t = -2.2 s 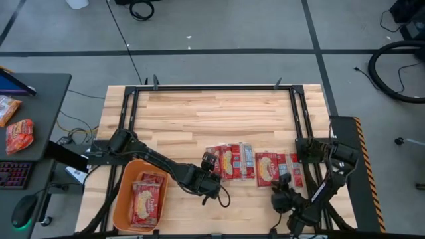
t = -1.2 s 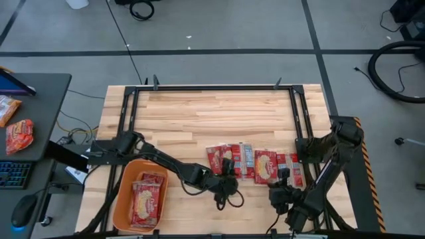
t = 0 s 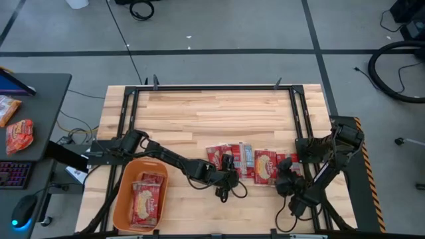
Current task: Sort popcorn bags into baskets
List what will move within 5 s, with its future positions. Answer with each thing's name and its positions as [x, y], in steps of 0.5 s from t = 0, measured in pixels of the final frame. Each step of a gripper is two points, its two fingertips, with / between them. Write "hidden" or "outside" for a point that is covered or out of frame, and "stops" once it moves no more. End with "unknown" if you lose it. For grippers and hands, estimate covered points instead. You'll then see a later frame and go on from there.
red popcorn bag: [266, 167] [261, 167] [257, 166] [256, 168] [253, 174] [250, 180] [247, 186] [243, 187] [228, 190] [191, 195] [159, 197]
robot's left gripper: [237, 170]/[235, 181] [237, 170]/[235, 181] [237, 170]/[235, 181] [237, 174]/[235, 185] [241, 182]/[236, 193] [243, 178]/[239, 189] [243, 180]/[240, 190] [240, 184]/[239, 187] [225, 185]/[225, 186] [186, 196]/[186, 198] [144, 200]/[145, 201]
robot's right gripper: [278, 172]/[276, 165] [267, 173]/[266, 167] [265, 175]/[263, 171] [264, 173]/[263, 173] [259, 182]/[259, 182] [257, 189]/[257, 189] [253, 194]/[253, 194] [248, 192]/[248, 191] [253, 182]/[252, 176] [251, 169]/[250, 163] [247, 158]/[247, 153]

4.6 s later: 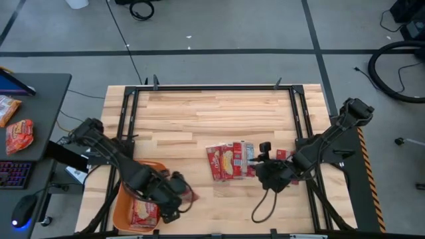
red popcorn bag: [183, 196] [154, 197] [143, 198] [145, 198] [146, 200] stops
red and white popcorn bag: [288, 167] [288, 167] [288, 167] [288, 167] [288, 167] [288, 167] [288, 167] [287, 167] [274, 168] [264, 163] [264, 164]
robot's left gripper: [178, 200]/[178, 202] [140, 195]/[141, 196] [139, 198]/[139, 201] [124, 203]/[125, 214] [148, 189]/[150, 198] [189, 173]/[191, 182] [206, 165]/[205, 173] [212, 164]/[210, 172] [216, 166]/[214, 173] [224, 169]/[223, 177] [227, 162]/[227, 170]
robot's right gripper: [250, 165]/[249, 160] [246, 157]/[246, 152] [242, 158]/[242, 153] [243, 159]/[242, 154] [242, 172]/[240, 167] [247, 168]/[246, 163] [259, 169]/[258, 163] [283, 167]/[284, 162] [271, 169]/[273, 164] [264, 169]/[264, 163] [278, 164]/[277, 158]

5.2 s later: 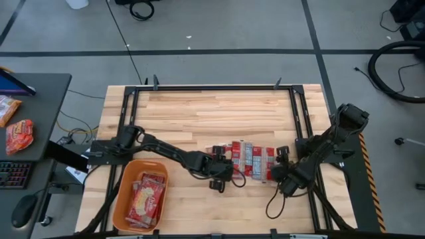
red and white popcorn bag: [264, 164] [254, 166] [253, 167] [250, 174] [247, 180] [244, 187] [225, 195] [206, 204] [186, 210] [162, 207] [137, 204]
robot's left gripper: [226, 163]/[226, 171] [227, 162]/[227, 170] [227, 165]/[226, 173] [228, 177]/[226, 184] [235, 182]/[232, 190] [236, 179]/[235, 186] [225, 180]/[225, 181] [196, 192]/[196, 193] [171, 213]/[171, 214] [133, 221]/[133, 223] [121, 222]/[122, 224]
robot's right gripper: [277, 166]/[276, 160] [261, 174]/[259, 168] [255, 179]/[253, 175] [255, 180]/[254, 180] [253, 187]/[253, 187] [250, 190]/[250, 189] [250, 187]/[250, 186] [250, 179]/[250, 175] [249, 176]/[248, 172] [245, 175]/[244, 171] [243, 173]/[242, 168]

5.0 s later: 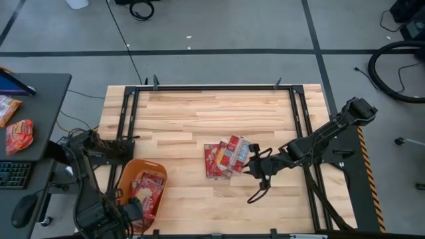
red and white popcorn bag: [235, 155] [235, 155] [235, 155] [235, 155] [235, 155] [235, 154] [235, 153] [233, 153] [230, 156] [227, 160] [225, 164]
red popcorn bag: [226, 160] [226, 160] [226, 160] [226, 160] [226, 160] [226, 160] [226, 159] [227, 159] [227, 161] [229, 165] [230, 170]
robot's left gripper: [121, 222]/[122, 224] [115, 214]/[115, 216] [132, 194]/[133, 200] [143, 182]/[145, 188] [190, 155]/[192, 161] [201, 149]/[204, 155] [214, 156]/[214, 162] [215, 154]/[215, 160] [214, 163]/[213, 169] [219, 172]/[217, 181] [218, 169]/[217, 180]
robot's right gripper: [243, 173]/[242, 168] [242, 174]/[241, 170] [242, 174]/[241, 170] [244, 174]/[243, 170] [242, 173]/[241, 168] [246, 167]/[244, 158] [245, 161]/[242, 153] [236, 160]/[234, 155] [235, 159]/[235, 159] [233, 170]/[233, 170] [229, 172]/[229, 172]

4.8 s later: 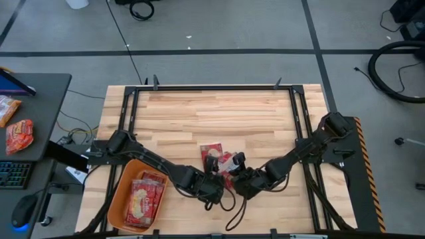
red and white popcorn bag: [225, 163] [225, 165] [215, 169] hidden hidden [143, 193] [142, 197] [141, 201] stops
robot's left gripper: [219, 169]/[217, 181] [218, 165]/[218, 172] [212, 169]/[212, 171] [186, 195]/[186, 197] [158, 221]/[158, 223] [131, 213]/[132, 214] [123, 206]/[123, 209] [132, 195]/[131, 206] [143, 184]/[143, 190] [182, 166]/[182, 171] [201, 162]/[199, 170]
robot's right gripper: [230, 172]/[230, 172] [230, 177]/[230, 177] [239, 168]/[238, 164] [245, 160]/[244, 155] [247, 153]/[247, 149] [238, 161]/[237, 157] [237, 164]/[236, 159] [236, 166]/[235, 161] [235, 167]/[234, 162] [237, 172]/[236, 168] [240, 174]/[239, 170]

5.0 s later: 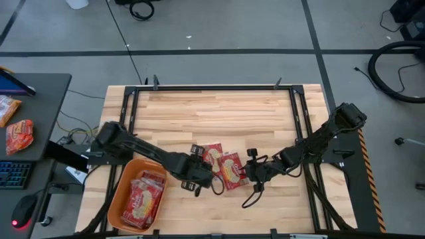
red popcorn bag: [212, 161] [212, 161] [213, 161] [214, 161] [218, 161] [210, 172] [178, 186] [137, 197] [135, 197] [132, 197] [131, 197]
robot's left gripper: [201, 162]/[199, 170] [206, 158]/[200, 164] [207, 157]/[202, 162] [208, 161]/[208, 161] [209, 158]/[209, 158] [195, 182]/[195, 182] [182, 192]/[182, 192] [138, 202]/[138, 202] [124, 202]/[127, 203] [171, 190]/[176, 194] [210, 171]/[211, 178]
robot's right gripper: [240, 174]/[239, 170] [243, 177]/[242, 173] [244, 179]/[243, 175] [245, 178]/[244, 173] [251, 163]/[251, 159] [251, 152]/[251, 148] [244, 153]/[244, 149] [242, 154]/[242, 150] [242, 154]/[242, 150] [243, 155]/[243, 151] [247, 159]/[247, 154]

